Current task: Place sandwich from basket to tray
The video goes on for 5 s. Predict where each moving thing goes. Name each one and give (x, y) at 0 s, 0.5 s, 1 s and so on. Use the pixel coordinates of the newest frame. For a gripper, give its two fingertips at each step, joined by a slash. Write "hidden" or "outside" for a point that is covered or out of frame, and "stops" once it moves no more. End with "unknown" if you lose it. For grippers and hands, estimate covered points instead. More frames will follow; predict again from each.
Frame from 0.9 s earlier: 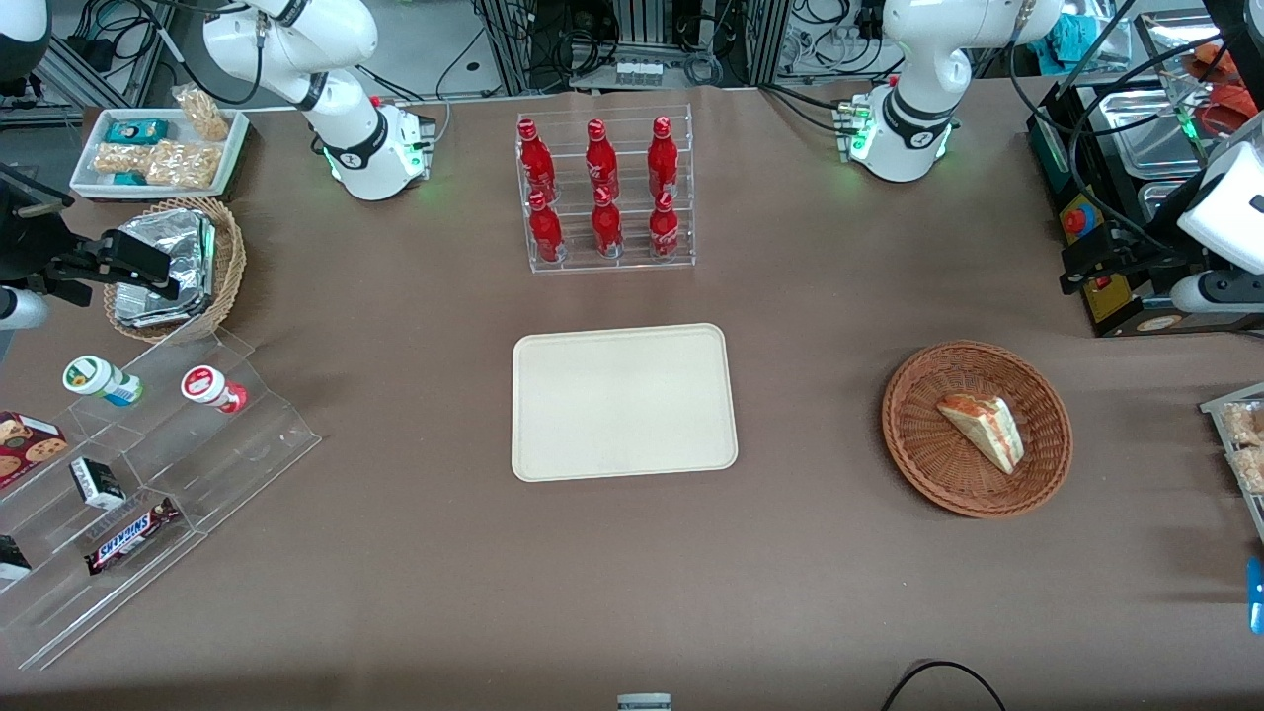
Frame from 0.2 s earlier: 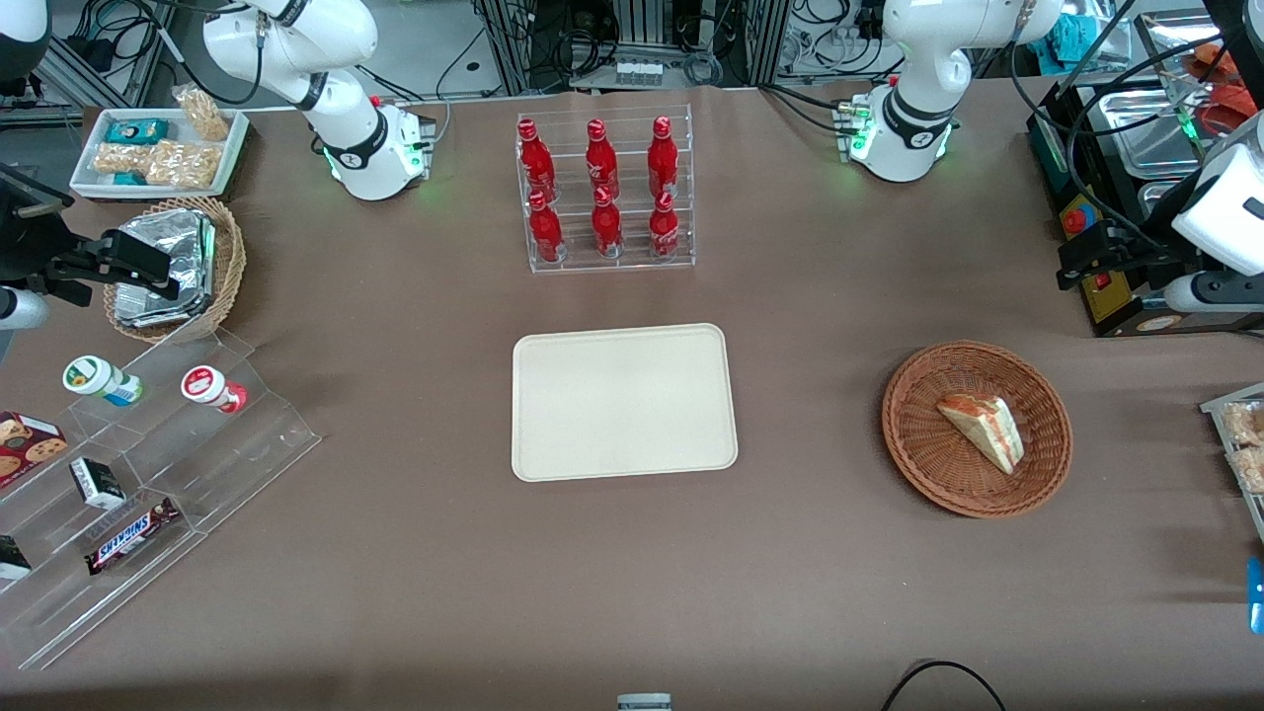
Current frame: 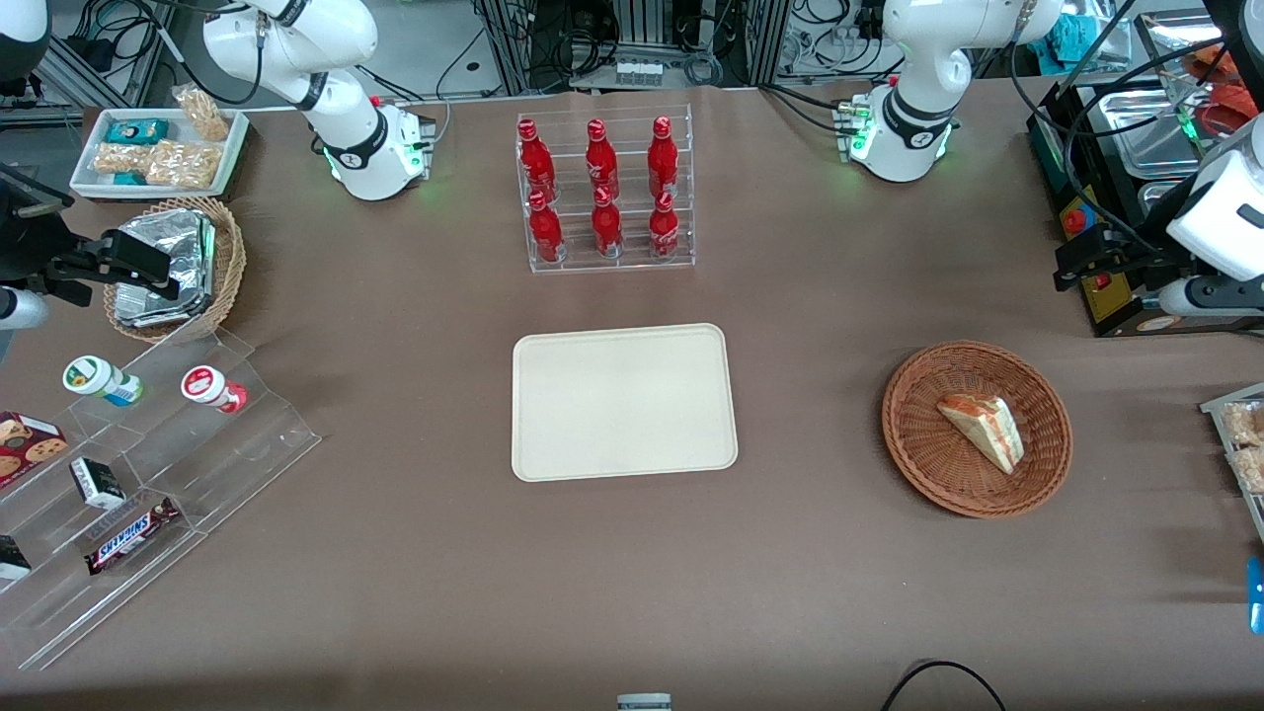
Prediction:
wedge sandwich: (984, 429) (984, 429) (984, 429) (984, 429) (984, 429) (981, 424) (945, 418) (812, 417) (689, 412) (627, 400) (618, 397)
gripper: (1059, 284)/(1142, 283) (1041, 292)/(1118, 290) (1005, 363)/(1071, 360) (986, 406)/(1041, 393) (989, 443)/(1019, 403) (970, 428)/(988, 401) (951, 406)/(960, 400) (821, 396)/(830, 395) (676, 386)/(685, 385) (615, 371)/(624, 369) (604, 378)/(631, 374)

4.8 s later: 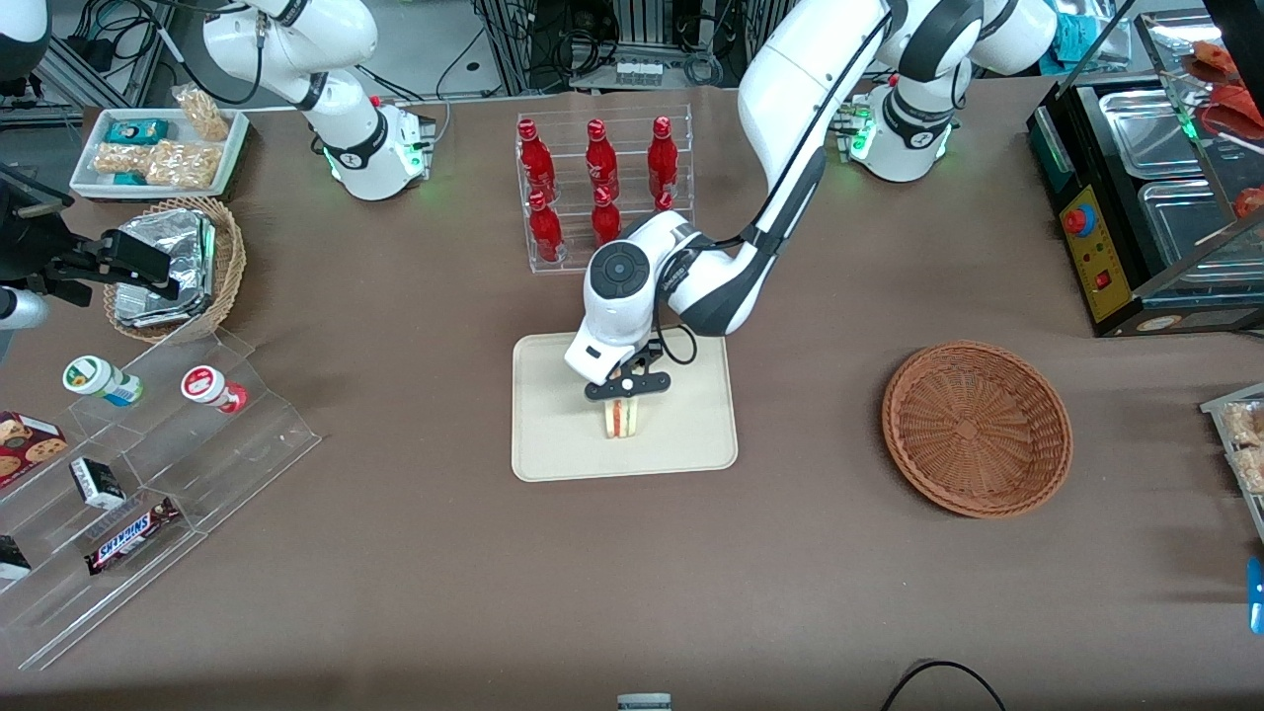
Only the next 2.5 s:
gripper: (611, 374)/(626, 372) (600, 371)/(654, 362) (705, 366)/(764, 346) (818, 362)/(881, 349) (929, 309)/(998, 307) (1010, 283)/(1086, 290)

